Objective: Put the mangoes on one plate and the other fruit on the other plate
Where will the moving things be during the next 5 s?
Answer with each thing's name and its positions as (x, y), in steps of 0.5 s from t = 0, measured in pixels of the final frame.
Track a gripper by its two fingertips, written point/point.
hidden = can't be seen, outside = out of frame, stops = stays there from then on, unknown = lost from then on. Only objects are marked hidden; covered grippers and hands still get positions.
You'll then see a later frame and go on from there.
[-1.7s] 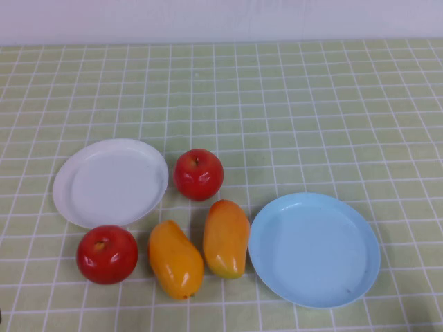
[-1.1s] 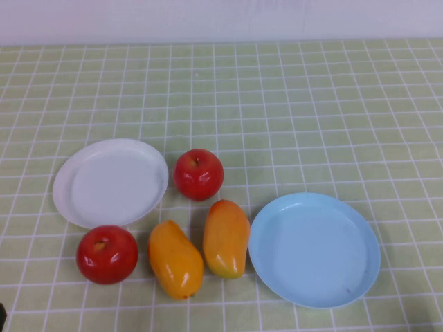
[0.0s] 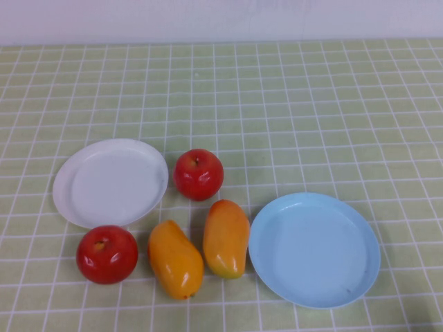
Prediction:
large red apple: (107, 255) (107, 255) (107, 255) (107, 255) (107, 255) (107, 255) (107, 255) (107, 255) (109, 253) (112, 249) (111, 220)
robot's left gripper: outside outside (17, 234)/(17, 234) (88, 244)/(88, 244) (64, 224)/(105, 250) (84, 232)/(125, 256) (85, 231)/(126, 255) (78, 229)/(119, 252) (84, 241)/(123, 263) (89, 237)/(122, 255) (84, 231)/(118, 250)

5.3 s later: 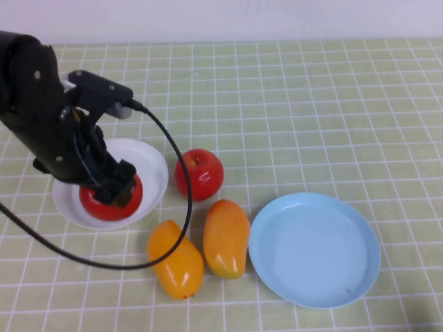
large red apple: (111, 192) (97, 196) (85, 198) stops
small red apple: (199, 174) (199, 174) (199, 174) (199, 174) (199, 174) (199, 174) (199, 174) (200, 167) (185, 165) (161, 165) (137, 163)
robot's left gripper: (85, 182)/(120, 200) (77, 185)/(111, 202) (61, 185)/(104, 202) (112, 139)/(154, 156) (173, 153)/(206, 176) (185, 143)/(215, 168) (188, 155)/(216, 180) (190, 155)/(214, 177) (157, 112)/(185, 134) (133, 125)/(163, 143) (121, 122)/(158, 141)

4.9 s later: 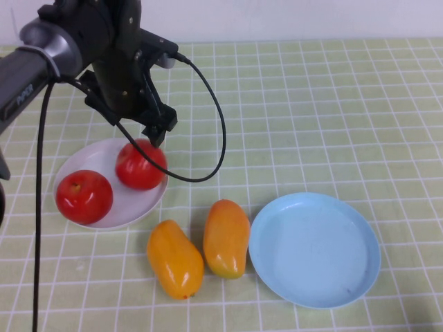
small red apple: (141, 165) (120, 158) (119, 156) (133, 155) (122, 150) (121, 146) (127, 148) (128, 154) (128, 158) (130, 151) (127, 149)
robot's left gripper: (121, 122)/(158, 142) (128, 118)/(143, 126) (106, 99)/(106, 99) (29, 196)/(29, 197) outside outside outside outside stops

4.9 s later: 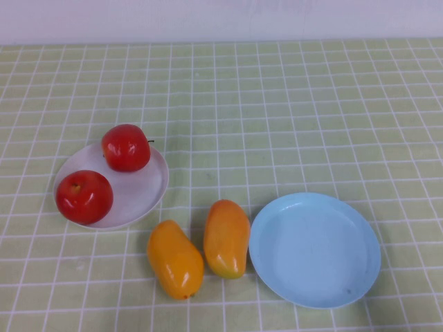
small red apple: (126, 148) (129, 153) (131, 155) stops
yellow-orange mango: (175, 259) (175, 259) (175, 259) (175, 259) (174, 260) (172, 260) (192, 221) (257, 233) (295, 242) (292, 247) (289, 247)
orange mango with greenish tip: (226, 239) (226, 239) (226, 239) (226, 239) (226, 239) (231, 231) stops
robot's right gripper: outside (440, 269)/(440, 269) (317, 246)/(317, 246) (167, 282)/(200, 259) (143, 273)/(184, 241) (154, 282)/(187, 254) (172, 238)/(208, 219) (278, 242)/(316, 235) (268, 250)/(316, 243) (228, 211)/(278, 203) (207, 233)/(253, 224)

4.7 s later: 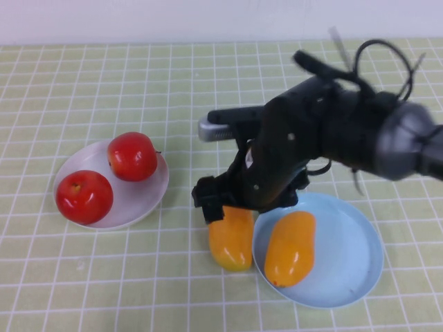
yellow-orange mango: (290, 249) (288, 245) (285, 241) (298, 230) (310, 243) (308, 239) (303, 240) (296, 239) stops
orange mango with greenish tip: (230, 232) (229, 232) (228, 232) (228, 212) (301, 188) (357, 245) (359, 248) (350, 252) (346, 255) (355, 261) (357, 263)
blue plate: (318, 250) (315, 243) (313, 235) (316, 250) stops
robot's right gripper: (209, 215)/(257, 207) (205, 232)/(251, 224) (205, 234)/(242, 226) (205, 212)/(242, 203) (274, 191)/(316, 175) (335, 236)/(381, 229) (336, 242)/(379, 237) (326, 248)/(369, 242) (325, 247)/(370, 241) (328, 231)/(370, 226) (402, 197)/(402, 197)

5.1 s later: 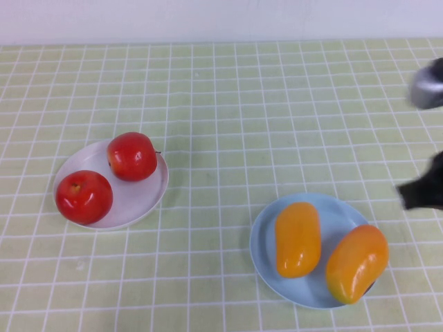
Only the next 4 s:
robot's right gripper: (421, 192)/(421, 192) outside outside outside outside outside outside outside unknown

